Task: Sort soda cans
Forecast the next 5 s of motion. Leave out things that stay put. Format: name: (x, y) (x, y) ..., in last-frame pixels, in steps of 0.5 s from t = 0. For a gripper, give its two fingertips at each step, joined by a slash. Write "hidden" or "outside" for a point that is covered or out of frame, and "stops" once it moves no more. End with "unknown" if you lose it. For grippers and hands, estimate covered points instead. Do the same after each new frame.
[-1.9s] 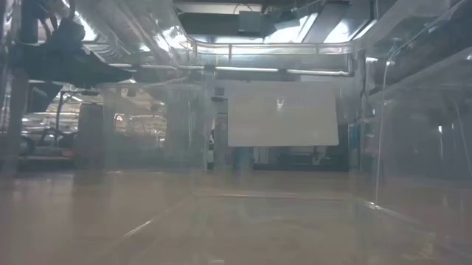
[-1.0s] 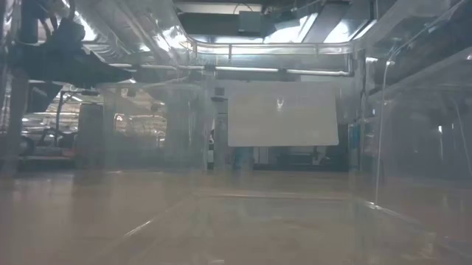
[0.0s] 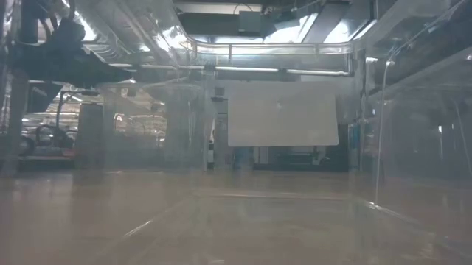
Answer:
clear plastic bin: (153, 127) (153, 127) (153, 127) (153, 127) (153, 127) (153, 127) (153, 127) (153, 127) (153, 126) (147, 124) (131, 117)
left gripper: (133, 75)/(128, 73) (133, 75)/(128, 73) (133, 73)/(128, 71) (122, 47)/(121, 40) (131, 43)/(146, 34) (132, 34)/(157, 29) (139, 53)/(173, 41) (141, 79)/(187, 50) (146, 106)/(180, 82) (141, 106)/(158, 98) (120, 89)/(131, 86)

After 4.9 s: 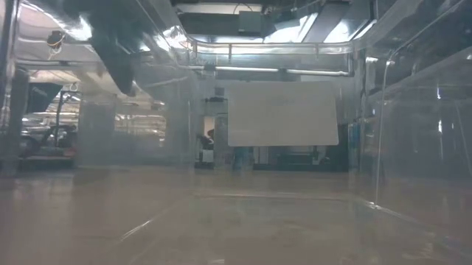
clear plastic bin: (136, 118) (110, 116) (87, 114) (75, 119) (69, 125) stops
left gripper: (128, 95)/(139, 91) (89, 68)/(99, 64) (48, 36)/(59, 34) outside outside outside outside outside outside outside outside
right gripper: outside outside outside outside outside outside outside (392, 53)/(442, 45) (400, 76)/(440, 67) (406, 93)/(436, 85) (411, 97)/(429, 93)

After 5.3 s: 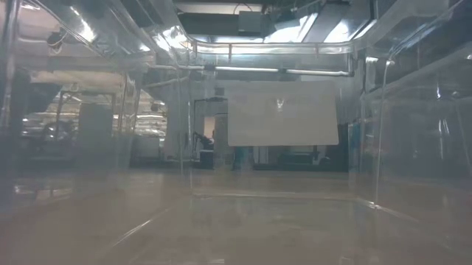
clear plastic bin with white label: (262, 136) (262, 136) (262, 136) (256, 136) (252, 136) stops
clear plastic bin: (420, 132) (416, 124) (412, 115) (408, 109) stops
right gripper: (413, 97)/(426, 94) (410, 92)/(423, 89) (407, 87)/(420, 84) (402, 80)/(415, 78) (399, 77)/(414, 75) (395, 76)/(420, 74) (389, 69)/(428, 68) (380, 51)/(424, 52) (361, 52)/(406, 56) (346, 74)/(390, 76) (343, 94)/(386, 95)

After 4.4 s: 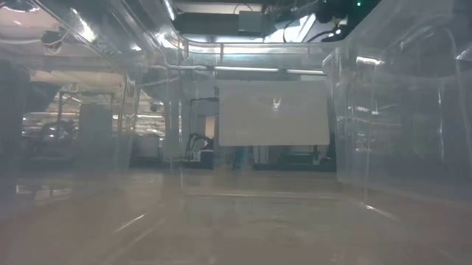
teal and silver soda can: (355, 146) (355, 146) (355, 146) (355, 146) (355, 146) (355, 146) (356, 130) (357, 91) (354, 51) (364, 25) (415, 37)
right gripper: (347, 70)/(391, 72) (344, 90)/(387, 91) (341, 110)/(382, 110) (339, 128)/(379, 128) (340, 140)/(375, 140) (344, 143)/(368, 143) (345, 127)/(368, 127) (343, 89)/(370, 89) (339, 49)/(370, 50) (344, 21)/(384, 25) (391, 30)/(440, 32)

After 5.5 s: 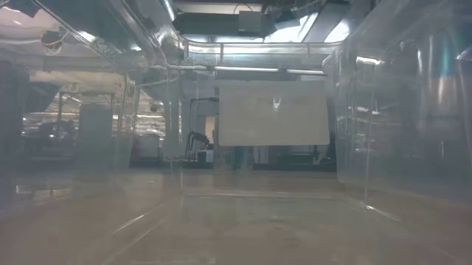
clear plastic bin: (406, 107) (414, 120) stops
teal and silver soda can: (440, 85) (450, 109) (440, 116) (446, 128) stops
left gripper: (147, 88)/(178, 68) (147, 88)/(178, 68) (147, 88)/(178, 68) (147, 88)/(178, 68) (147, 88)/(178, 68) (147, 88)/(178, 68) (148, 88)/(179, 68) (150, 86)/(185, 68) (170, 68)/(203, 56) (197, 54)/(223, 50) (207, 76)/(231, 71)
right gripper: (413, 75)/(467, 75) (424, 99)/(471, 99) (412, 107)/(466, 107) (398, 103)/(471, 103) (377, 63)/(447, 60) (341, 39)/(400, 35) (308, 42)/(354, 45) (287, 45)/(319, 49) (293, 40)/(323, 43) (316, 39)/(348, 44) (321, 50)/(349, 57)

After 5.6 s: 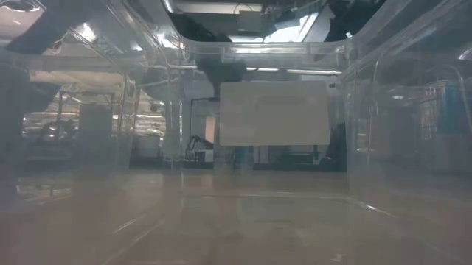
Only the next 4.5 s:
clear plastic bin with white label: (252, 136) (252, 136) (252, 136) (252, 136) (252, 136) (252, 136) (257, 136) (269, 137) (282, 137) (289, 138)
left gripper: (218, 102)/(240, 96) (217, 91)/(240, 88) (195, 62)/(220, 61) (159, 62)/(187, 52) (148, 91)/(175, 81) (149, 105)/(178, 100) (153, 113)/(182, 107) (160, 122)/(189, 117) (167, 131)/(195, 127) (171, 136)/(199, 132)
right gripper: (326, 63)/(350, 74) (315, 55)/(336, 73) (293, 44)/(318, 60) (273, 61)/(313, 62) (254, 102)/(288, 105) (239, 127)/(274, 130) (233, 137)/(265, 139) (234, 140)/(262, 141) (235, 142)/(260, 143) (236, 144)/(258, 144)

